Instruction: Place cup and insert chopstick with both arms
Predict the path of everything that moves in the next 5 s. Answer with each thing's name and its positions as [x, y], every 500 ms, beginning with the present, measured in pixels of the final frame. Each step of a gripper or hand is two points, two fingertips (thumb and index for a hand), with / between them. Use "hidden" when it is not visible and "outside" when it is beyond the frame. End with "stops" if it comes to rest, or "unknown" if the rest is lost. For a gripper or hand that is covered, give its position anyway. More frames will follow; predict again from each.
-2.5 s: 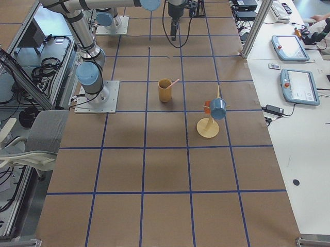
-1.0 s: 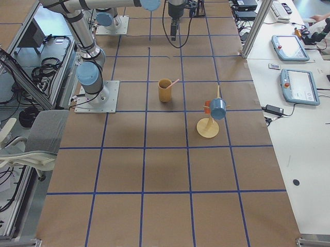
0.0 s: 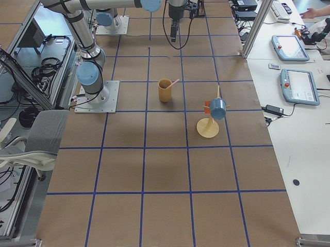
human hand: [303, 17]/[300, 14] [310, 19]/[307, 17] [311, 21]/[308, 17] stops
robot's left gripper: outside outside outside outside [176, 5]/[174, 11] [174, 7]/[172, 14] [173, 10]/[172, 14] [173, 10]/[173, 10] [175, 8]/[175, 9] [179, 13]/[179, 13] [177, 26]/[177, 26]
robot's right gripper: [176, 31]/[173, 41] [178, 32]/[176, 42] [179, 34]/[176, 44] [178, 40]/[180, 51] [173, 57]/[181, 66] [170, 63]/[178, 72] [169, 65]/[177, 73] [169, 66]/[177, 75] [166, 70]/[175, 78] [166, 75]/[175, 82] [171, 76]/[181, 83]

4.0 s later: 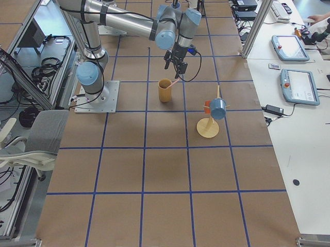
robot's left gripper: [175, 8]/[175, 9] [179, 13]/[179, 13] [177, 25]/[177, 26] [167, 39]/[167, 40] [162, 43]/[162, 43] [161, 44]/[161, 45] [162, 47]/[162, 47] [167, 36]/[170, 42] [177, 6]/[179, 12] outside outside
robot's right gripper: [166, 70]/[175, 78] [165, 75]/[174, 82] [171, 76]/[181, 83] [174, 79]/[182, 86] [175, 78]/[182, 86] [174, 79]/[178, 85] [172, 80]/[175, 84] [172, 81]/[172, 81] [173, 78]/[175, 81] [176, 72]/[182, 82] [181, 70]/[180, 81]

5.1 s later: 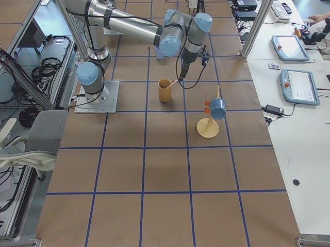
pink chopstick: [170, 85] [170, 86] [170, 86] [170, 86] [170, 85] [170, 86] [170, 86] [170, 83] [171, 74] [173, 63] [174, 47]
robot's right gripper: [182, 70]/[180, 80] [181, 76]/[177, 85] [175, 80]/[172, 88] [174, 77]/[170, 84] [173, 80]/[172, 83] [175, 81]/[173, 83] [176, 82]/[175, 84] [176, 80]/[176, 81] [178, 72]/[178, 73] [181, 55]/[181, 56] [185, 36]/[185, 37]

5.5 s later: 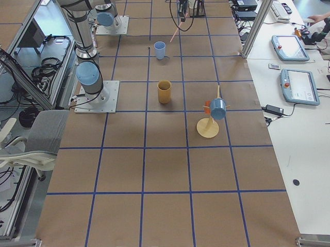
pink chopstick: [176, 31] [172, 28] [168, 32] [166, 34] [165, 36] [166, 39] [165, 41] [165, 43] stops
robot's right gripper: [183, 21]/[183, 22] [177, 19]/[177, 20] [173, 23]/[173, 24] [170, 25]/[170, 26] [169, 27]/[169, 28] [168, 30]/[168, 31] [172, 23]/[169, 29] [182, 23]/[180, 31] [189, 28]/[187, 39] [185, 35]/[183, 44] [182, 36]/[182, 45]

